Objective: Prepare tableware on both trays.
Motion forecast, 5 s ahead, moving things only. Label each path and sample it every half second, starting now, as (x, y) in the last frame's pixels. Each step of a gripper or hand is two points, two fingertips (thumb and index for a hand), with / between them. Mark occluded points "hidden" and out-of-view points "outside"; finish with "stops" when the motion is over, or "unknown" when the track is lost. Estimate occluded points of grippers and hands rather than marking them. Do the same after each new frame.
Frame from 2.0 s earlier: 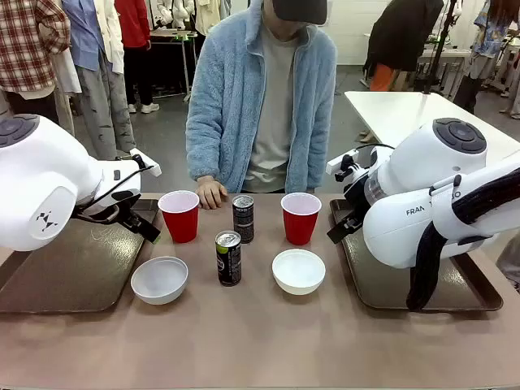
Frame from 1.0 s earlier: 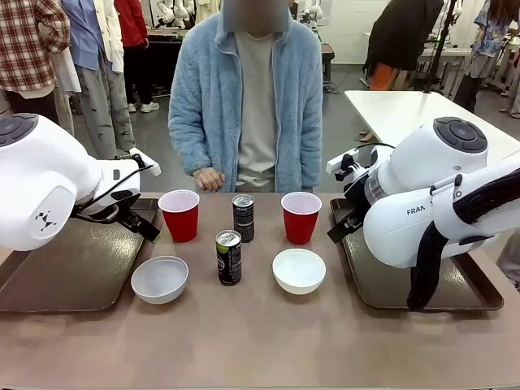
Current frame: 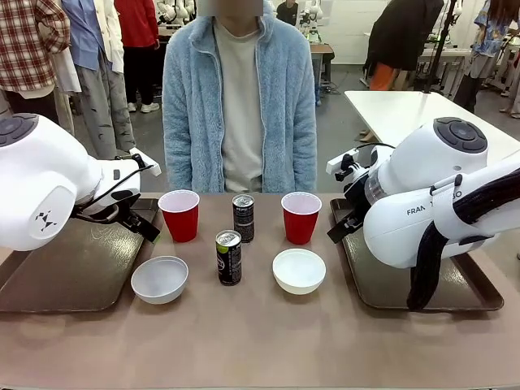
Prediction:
red plastic cup: (180, 216) (180, 216) (180, 216) (180, 216) (180, 216) (180, 216) (180, 216) (180, 216) (173, 203) (166, 191) (122, 180)
hand on the left: outside outside outside outside outside outside outside (194, 180)/(159, 193) (190, 178)/(155, 194) (186, 176)/(151, 195) (146, 172)/(107, 193)
robot's left gripper: (155, 238)/(129, 221) (152, 234)/(125, 216) (110, 250)/(86, 228) (109, 248)/(86, 230) (57, 189)/(57, 207) (14, 193)/(13, 221) outside stops
robot's right gripper: (360, 220)/(333, 238) (362, 209)/(335, 228) (400, 223)/(369, 242) (395, 216)/(364, 231) (443, 232)/(422, 217) (485, 232)/(480, 207) (513, 237)/(514, 209) (511, 238)/(510, 212) (511, 237)/(510, 210) (503, 226)/(493, 201) (451, 215)/(413, 203)

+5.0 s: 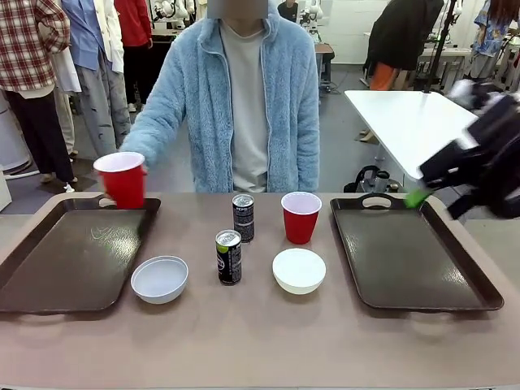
red plastic cup: (122, 180) (71, 199) (75, 209) stops
red plastic cup: (301, 218) (301, 218) (301, 218) (301, 218) (301, 218) (301, 218) (301, 218) (301, 218) (301, 218) (301, 218) (327, 197)
white bowl: (298, 271) (298, 271) (298, 271) (298, 271) (298, 271) (298, 271) (298, 271) (296, 270) (292, 268) (314, 229) (398, 245)
hand on the left: (146, 172)/(107, 193) (95, 196)/(55, 206) (103, 197)/(50, 187) outside outside outside outside outside outside outside outside
hand on the right: outside outside outside outside outside outside (288, 187)/(304, 197) (286, 194)/(308, 204) (283, 205)/(315, 214) (281, 211)/(317, 215) (305, 188)/(344, 206)
robot's right gripper: (451, 215)/(413, 203) (370, 232)/(326, 232) (368, 229)/(325, 229) (366, 235)/(322, 235) (342, 246)/(301, 247) (342, 251)/(303, 251) (322, 263)/(312, 264) (317, 267)/(316, 267) (317, 265)/(315, 265) (343, 227)/(341, 227) (422, 244)/(420, 243)

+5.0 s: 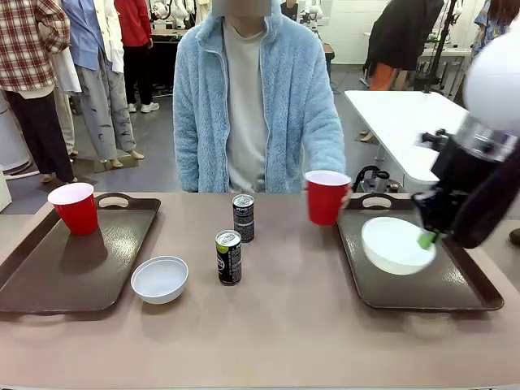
red plastic cup: (327, 197) (368, 209) (409, 220) stops
white bowl: (398, 245) (408, 260) (418, 275) (429, 258) (431, 249) (419, 251) (408, 255) (401, 265) (399, 269) stops
hand on the right: (305, 188)/(344, 206) (344, 202)/(383, 208) (383, 215)/(422, 211) outside outside outside outside outside outside outside outside
robot's right gripper: (422, 244)/(420, 243) (450, 251)/(448, 251) (451, 270)/(449, 270) (456, 263)/(453, 263) (467, 255)/(465, 254) (463, 254)/(461, 253) (433, 258)/(431, 258) (434, 268)/(408, 262) (438, 262)/(410, 256) (493, 252)/(442, 246) (505, 238)/(451, 233)

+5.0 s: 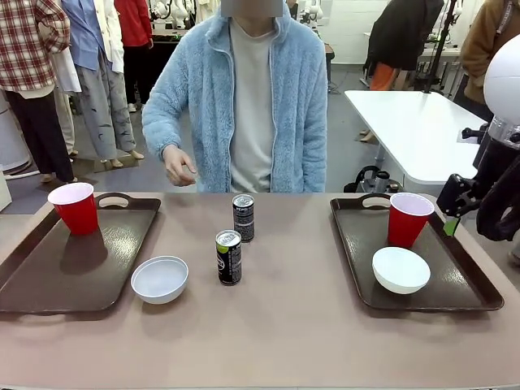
black and lime soda can: (229, 258) (229, 258) (229, 258) (227, 255) (232, 204) (241, 114) (245, 77) (231, 127) (119, 199) (89, 215) (60, 230)
hand on the left: (196, 171)/(193, 181) (220, 202)/(201, 221) (243, 242)/(222, 269) (241, 242)/(221, 264) (237, 191)/(227, 206) (235, 101)/(247, 112) (235, 66)/(257, 76) (227, 109)/(232, 122) (132, 184)/(100, 193) (146, 177)/(121, 186) (159, 171)/(142, 179)
robot's left gripper: outside outside outside (6, 188)/outside (54, 184)/(22, 188) (100, 217)/(66, 207) (130, 237)/(95, 223) (136, 236)/(101, 222) (83, 249)/(55, 229) (39, 255)/(15, 232) (77, 234)/(44, 219)
robot's right gripper: (505, 238)/(451, 233) (505, 243)/(451, 238) (504, 243)/(450, 237) (517, 251)/(479, 225) outside outside outside stops

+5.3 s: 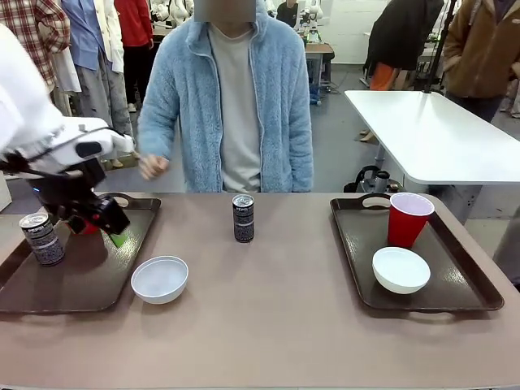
light grey bowl: (159, 280) (159, 280) (159, 280) (159, 280) (159, 280) (160, 280) (164, 284) (158, 268) (145, 236) (101, 235) (65, 233)
black and lime soda can: (243, 219) (243, 219) (243, 219) (243, 219) (243, 219) (243, 219) (244, 219) (284, 213) (351, 204) (365, 218) (365, 218)
hand on the right: outside outside outside outside outside (255, 182)/(267, 193) (240, 195)/(252, 210) (277, 194)/(291, 208) (337, 191)/(364, 202) (352, 210)/(380, 209) (345, 182)/(351, 185)
robot's left gripper: (118, 241)/(81, 229) (142, 257)/(105, 246) (147, 258)/(109, 248) (149, 263)/(110, 254) (157, 277)/(120, 267) (155, 282)/(133, 277) (147, 282)/(142, 281) (145, 275)/(144, 275) (119, 232)/(117, 232) (74, 232)/(73, 232) (39, 233)/(37, 233)

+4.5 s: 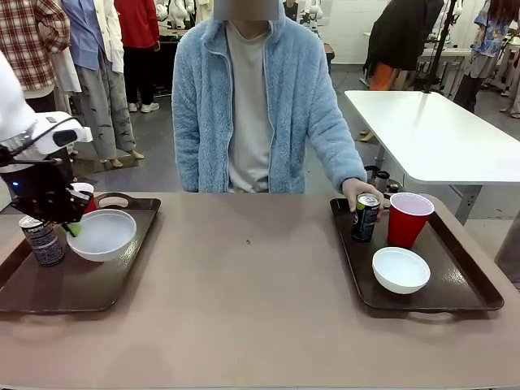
light grey bowl: (101, 235) (65, 233) (81, 257) (97, 271) stops
hand on the right: (352, 210)/(380, 209) (345, 182)/(351, 185) outside outside outside outside outside outside outside outside outside
robot's left gripper: (74, 232)/(73, 232) (39, 233)/(37, 233) (57, 256)/(55, 256) (83, 268)/(63, 269) (85, 265)/(63, 266) (84, 243)/(41, 243) (71, 232)/(25, 232) (72, 234)/(25, 233) (67, 205)/(34, 221) outside outside

